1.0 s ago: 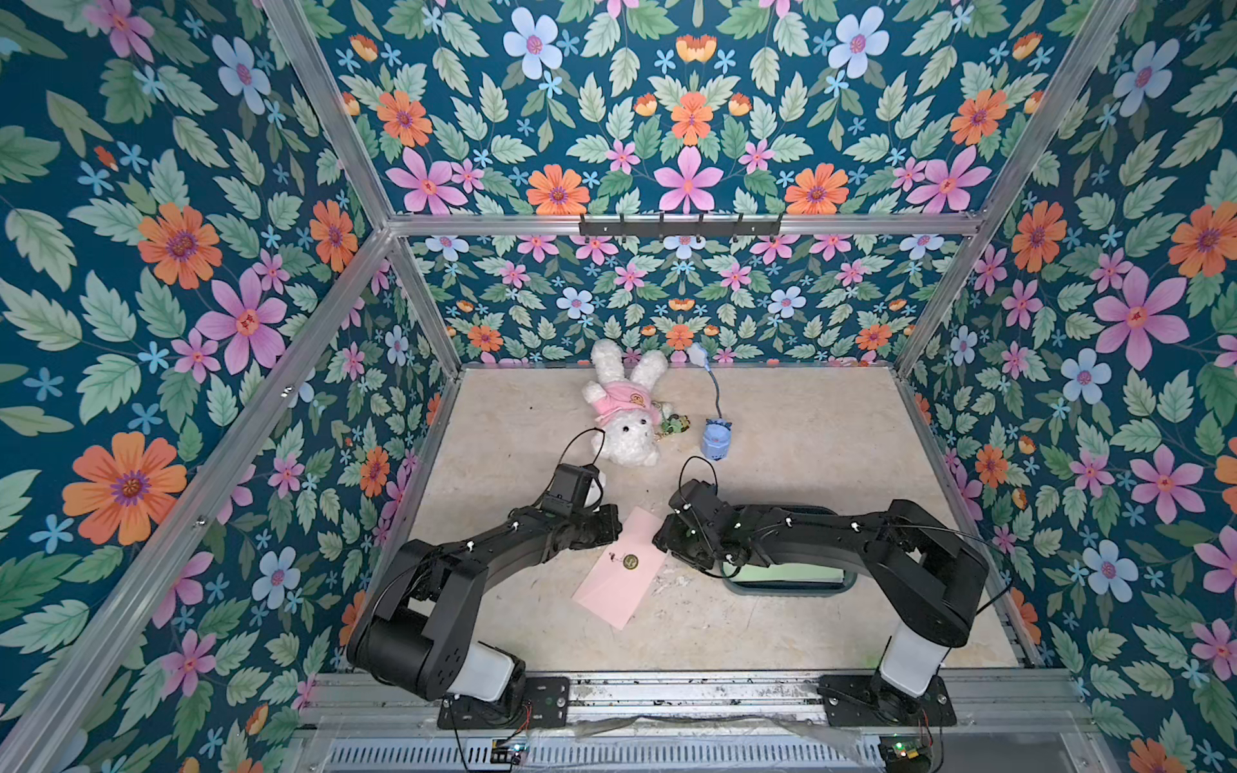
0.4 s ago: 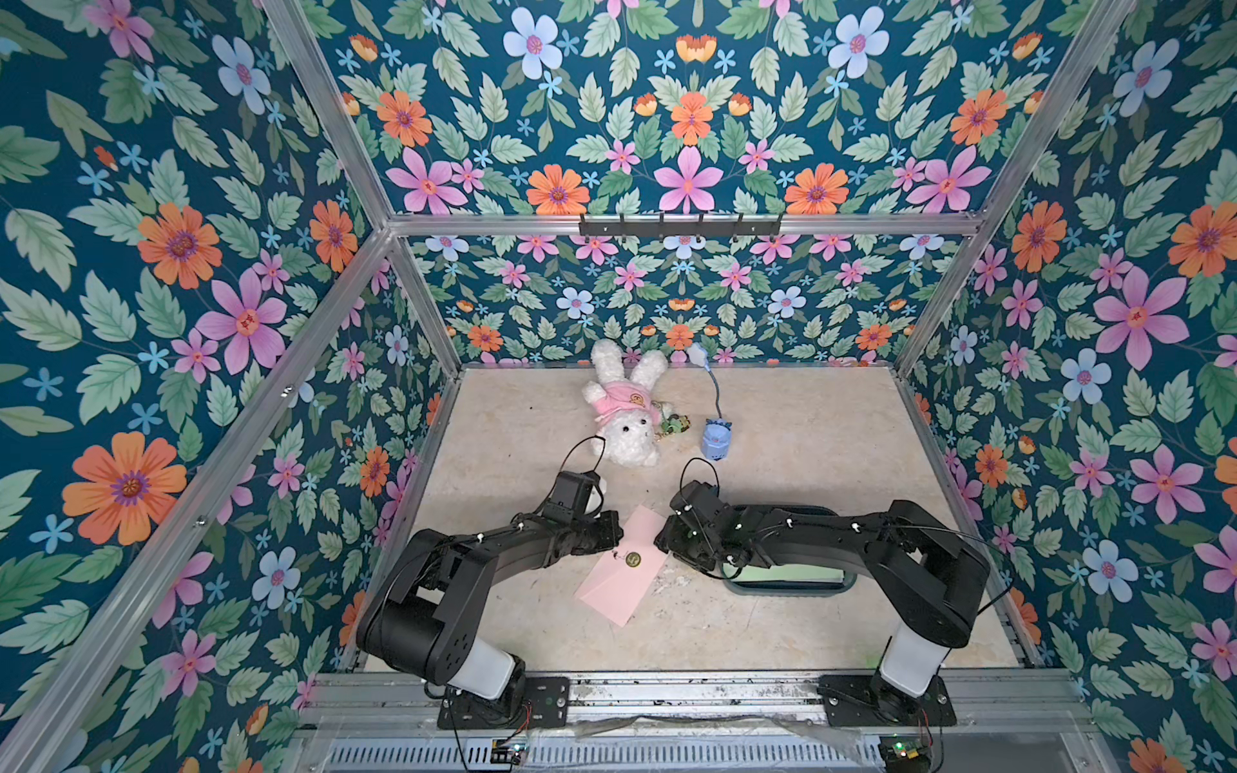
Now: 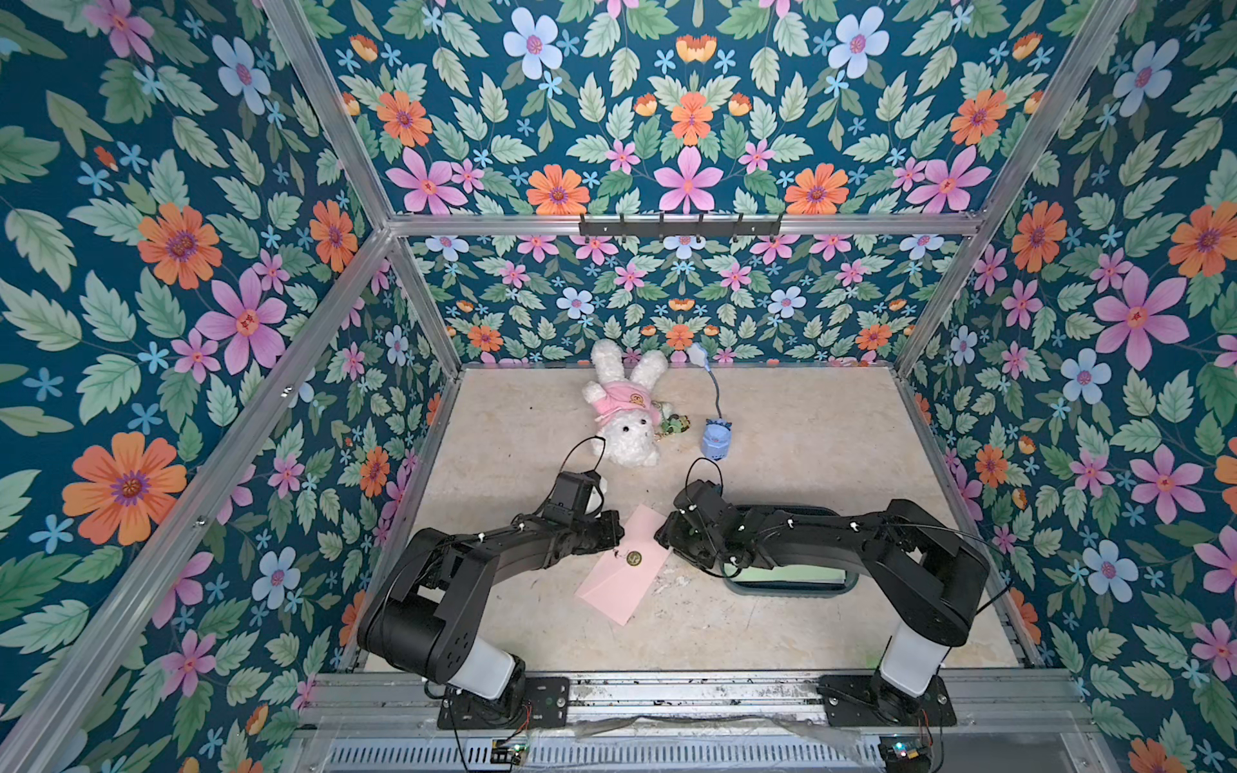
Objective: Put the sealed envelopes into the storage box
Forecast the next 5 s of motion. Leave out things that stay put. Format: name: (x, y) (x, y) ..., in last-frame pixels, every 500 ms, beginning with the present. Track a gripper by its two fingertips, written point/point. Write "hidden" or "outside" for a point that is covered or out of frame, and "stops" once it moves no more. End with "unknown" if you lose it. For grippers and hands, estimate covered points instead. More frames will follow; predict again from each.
pink sealed envelope: (626, 564) (624, 562) (623, 559) (642, 537) (666, 512) (671, 504) (723, 496) (776, 512) (785, 541) (786, 551) (785, 551)
robot's left gripper: (620, 536)/(621, 536) (621, 536)/(622, 536) (615, 535)/(623, 533) (594, 469)/(620, 470) (626, 487)/(646, 499) (643, 503)/(644, 504) (689, 488)/(690, 489) (779, 498)/(780, 499) (775, 527)/(775, 527) (778, 530)/(780, 536) (769, 493)/(777, 509)
robot's right gripper: (658, 536)/(679, 549) (653, 535)/(671, 550) (646, 540)/(646, 541) (651, 501)/(652, 501) (690, 494)/(691, 494) (688, 493)/(690, 490) (800, 444)/(813, 449) (849, 459)/(863, 472) (850, 466)/(864, 479) (850, 465)/(864, 478) (841, 473)/(851, 484)

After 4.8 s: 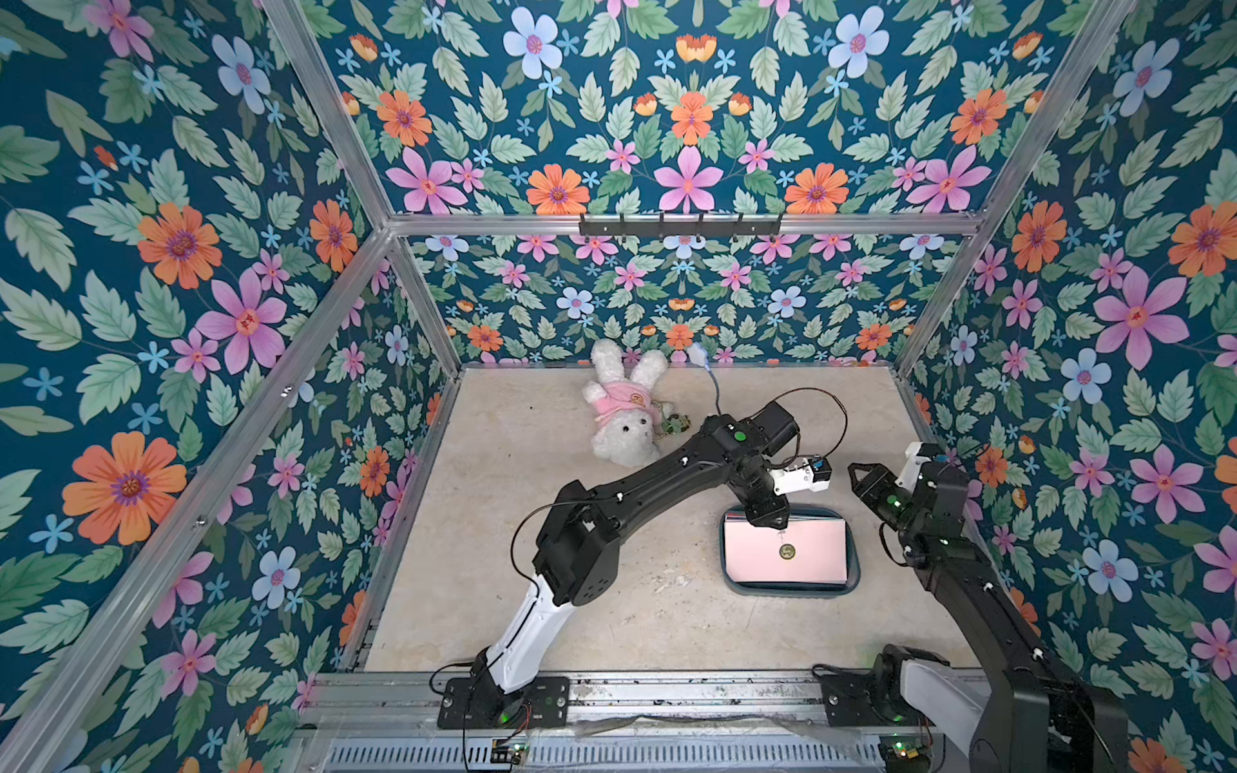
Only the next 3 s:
robot's left gripper: (779, 512)/(784, 529) (730, 476)/(740, 489) (695, 470)/(708, 482) (509, 484)/(560, 477) (491, 474)/(538, 468) stops
robot's right gripper: (850, 466)/(862, 478) (819, 490)/(828, 499) (820, 485)/(830, 496) (859, 472)/(895, 493) (873, 481)/(912, 503) (857, 484)/(899, 499) (864, 468)/(911, 486)

